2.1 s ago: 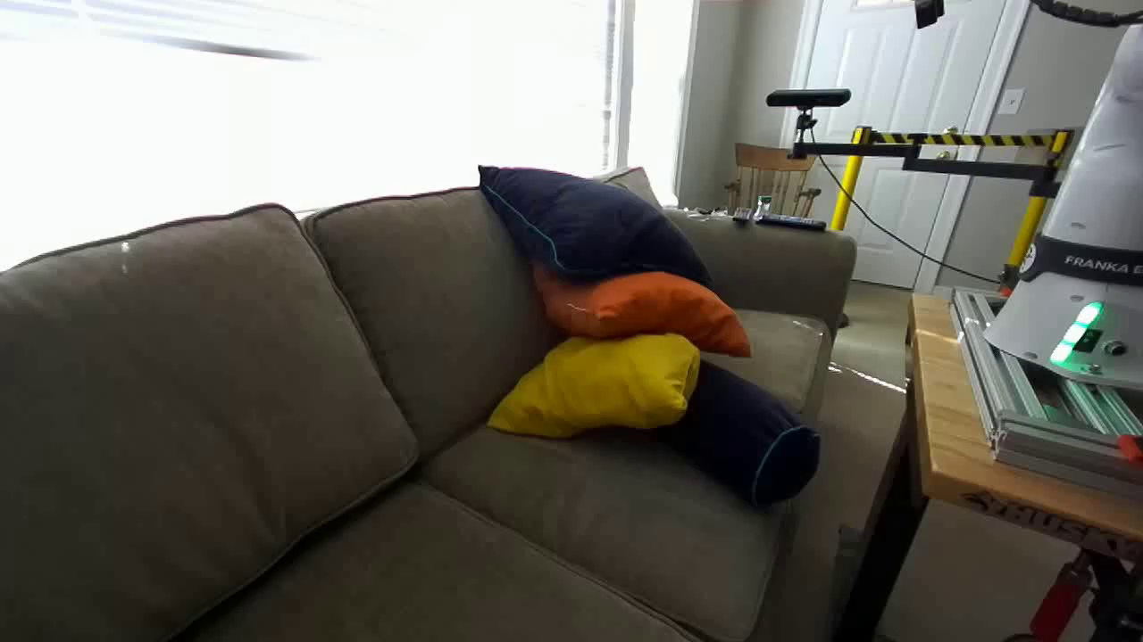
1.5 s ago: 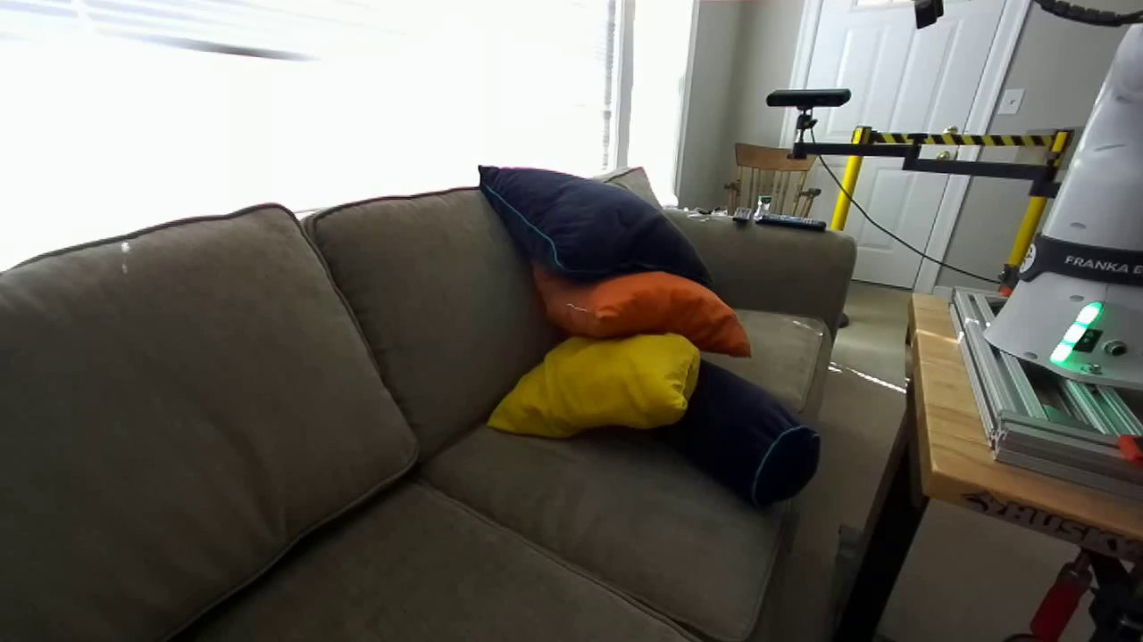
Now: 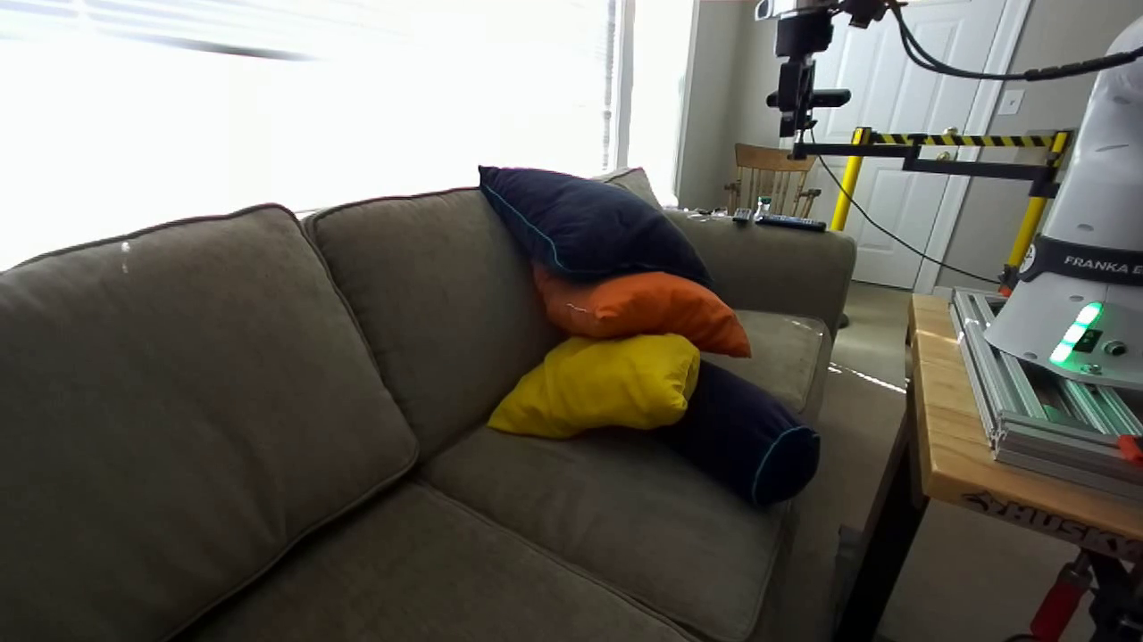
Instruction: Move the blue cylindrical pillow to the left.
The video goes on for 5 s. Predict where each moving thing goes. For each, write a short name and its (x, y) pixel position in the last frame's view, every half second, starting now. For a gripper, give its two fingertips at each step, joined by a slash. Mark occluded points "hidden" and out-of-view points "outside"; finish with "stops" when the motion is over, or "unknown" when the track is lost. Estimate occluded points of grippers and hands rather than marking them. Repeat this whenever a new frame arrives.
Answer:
gripper: (797, 128)/(786, 136) (790, 152)/(784, 162) (788, 157)/(785, 168) (757, 223)/(772, 237) (739, 266)/(752, 285) (734, 293)/(737, 317) (734, 293)/(737, 316) (740, 315)/(734, 342) (731, 338)/(715, 369) (734, 355)/(714, 387) (726, 369)/(703, 399)

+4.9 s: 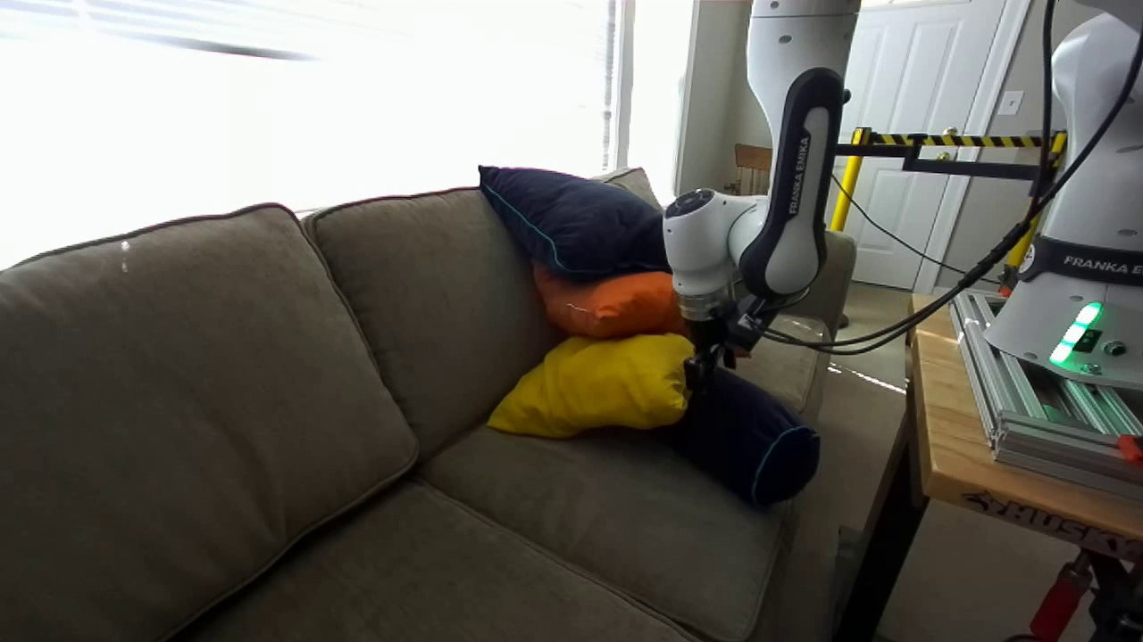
gripper: (729, 368)/(706, 398) (701, 382)/(678, 411) (714, 393)/(701, 426) (740, 382)/(730, 419) (742, 392)/(736, 415) (736, 403)/(735, 405) (724, 380)/(717, 397) (733, 374)/(719, 408) (742, 387)/(727, 423) (739, 397)/(727, 426) (735, 402)/(731, 411)

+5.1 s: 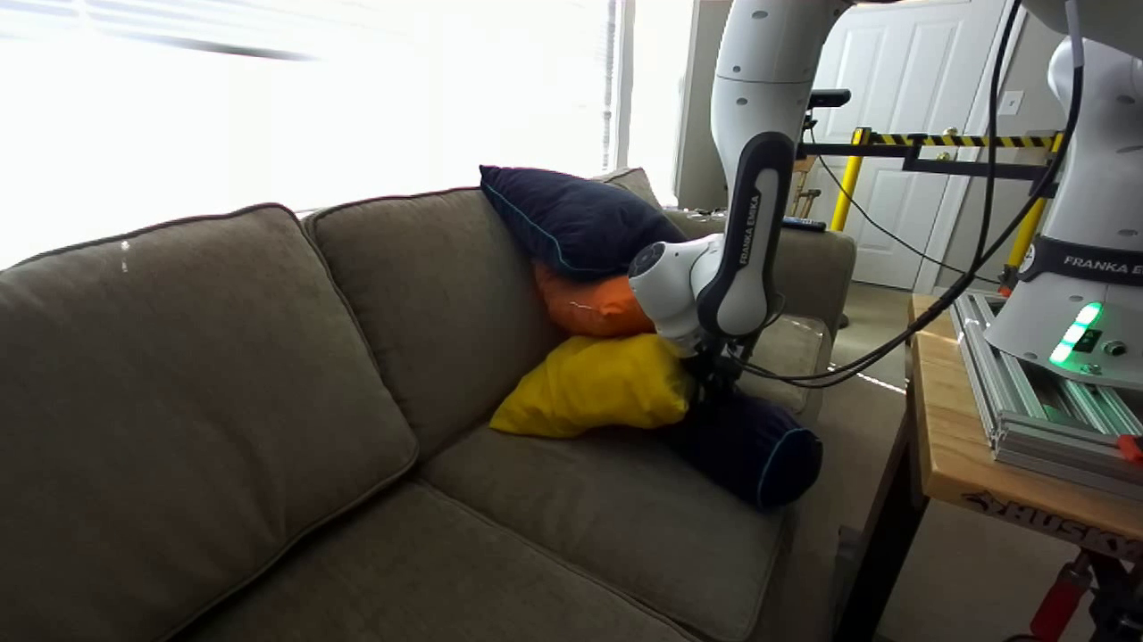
gripper: (732, 404)/(731, 407) (721, 398)/(721, 398) (697, 377)/(695, 380) (712, 371)/(700, 392) (734, 363)/(717, 399) (737, 371)/(723, 409) (720, 381)/(702, 418) (722, 391)/(704, 429) (724, 400)/(711, 431) (722, 410)/(717, 422) (717, 412)/(717, 414)

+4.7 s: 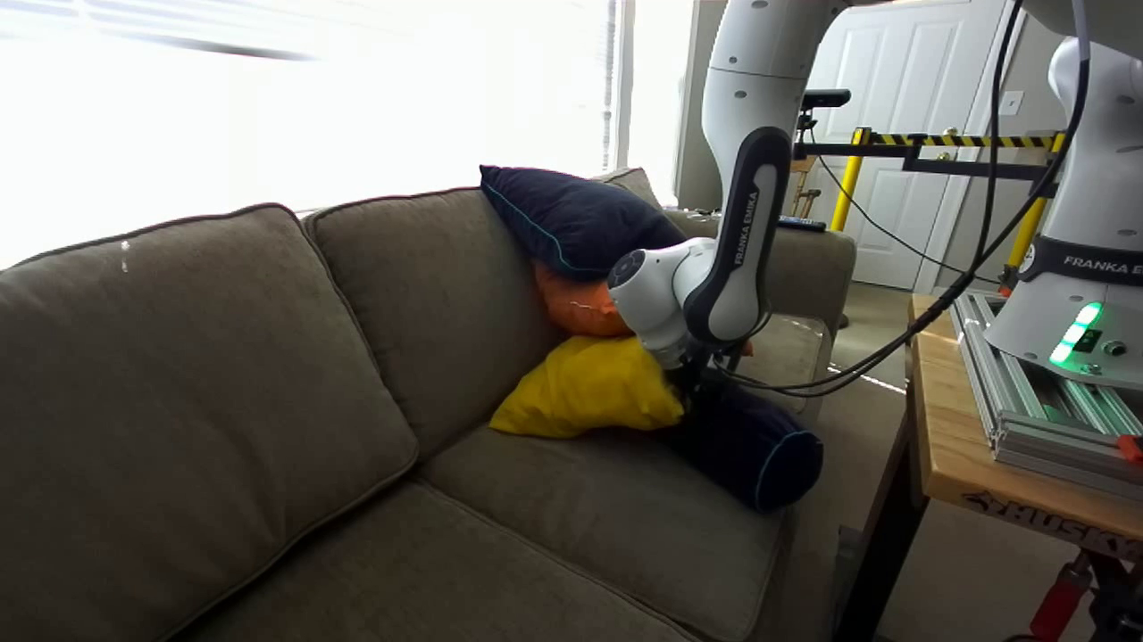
blue cylindrical pillow: (721, 430) (718, 426) (711, 419) (697, 400) (680, 374) (662, 339) (649, 301) (643, 253) (639, 202) (622, 167) (604, 132)
yellow pillow: (598, 387) (597, 387) (593, 383) (585, 378) (577, 371) (570, 361) (568, 354) (568, 354) (575, 362) (588, 389) (602, 416)
orange pillow: (639, 307) (639, 307) (639, 307) (642, 309) (645, 314) (649, 321) (651, 324) (652, 325) (657, 328) (663, 339) (670, 350)
navy square pillow: (593, 226) (593, 226) (593, 226) (593, 226) (594, 228) (596, 231) (597, 232) (597, 232) (598, 235) (604, 243) (609, 251)
gripper: (720, 413)/(718, 418) (714, 410)/(713, 412) (701, 398)/(700, 400) (678, 375)/(677, 377) (658, 345)/(656, 346) (635, 306)/(633, 307) (619, 267)/(618, 268) (611, 222)/(610, 223) (605, 168)/(604, 169) (597, 107)/(596, 107) (597, 84)/(595, 84)

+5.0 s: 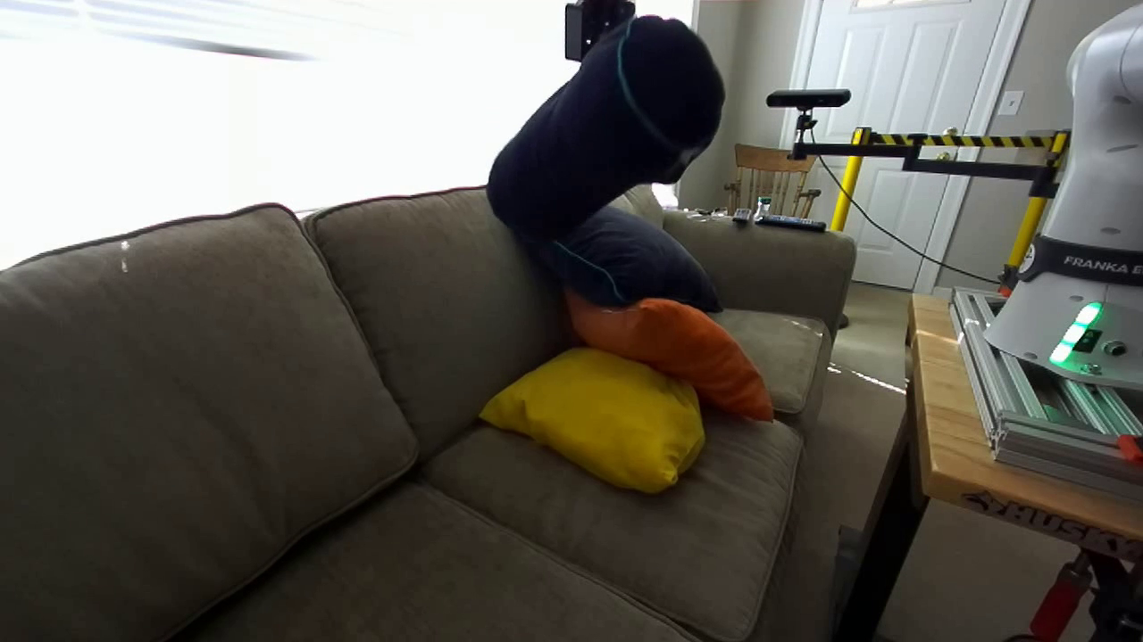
blue cylindrical pillow: (604, 132) (595, 153) (602, 196) (594, 224) (586, 248) (580, 257) (575, 265) (583, 285) (604, 328) (613, 351) (620, 360)
gripper: (597, 84)/(595, 84) (604, 103)/(602, 103) (597, 154)/(596, 155) (585, 186)/(584, 187) (569, 205)/(569, 206) (562, 205)/(562, 207) (565, 209)/(565, 211) (583, 233)/(583, 234) (604, 283)/(604, 285) (625, 308)/(625, 309) (638, 323)/(638, 325)

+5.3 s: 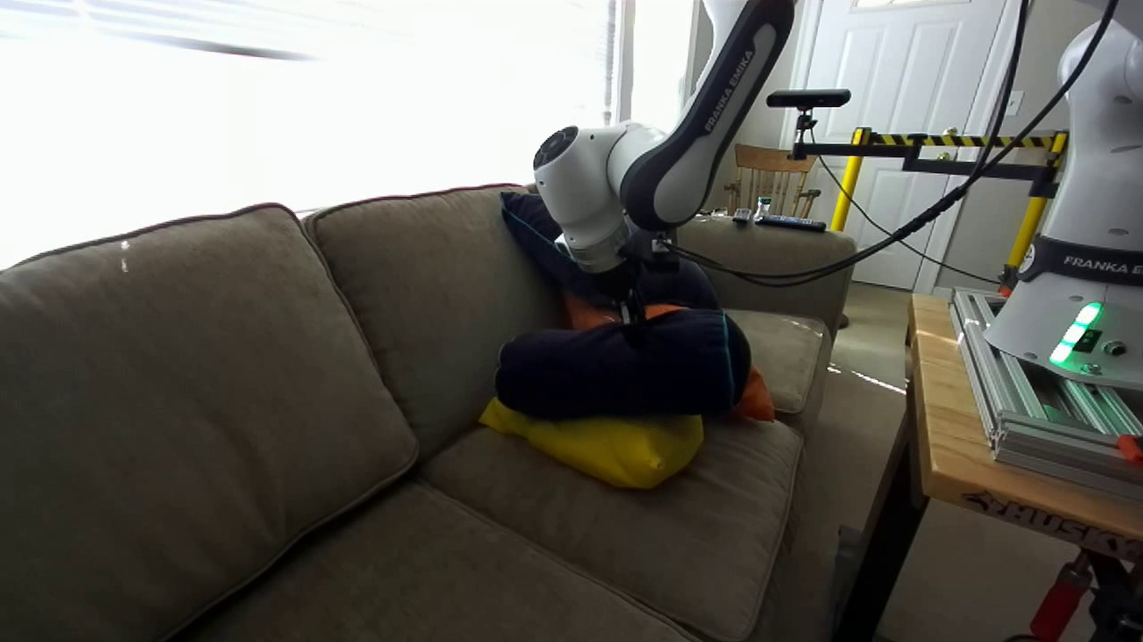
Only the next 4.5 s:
blue cylindrical pillow: (623, 366) (627, 376) (632, 386) (635, 389) (638, 391) (637, 402) (629, 421) (615, 469) (601, 517) (591, 549)
gripper: (645, 331)/(645, 333) (659, 339)/(659, 345) (664, 326)/(663, 353) (661, 317)/(659, 354) (657, 298)/(652, 333) (670, 244)/(657, 277) (698, 208)/(679, 241) (722, 187)/(702, 218) (729, 175)/(708, 202) (723, 178)/(700, 198)

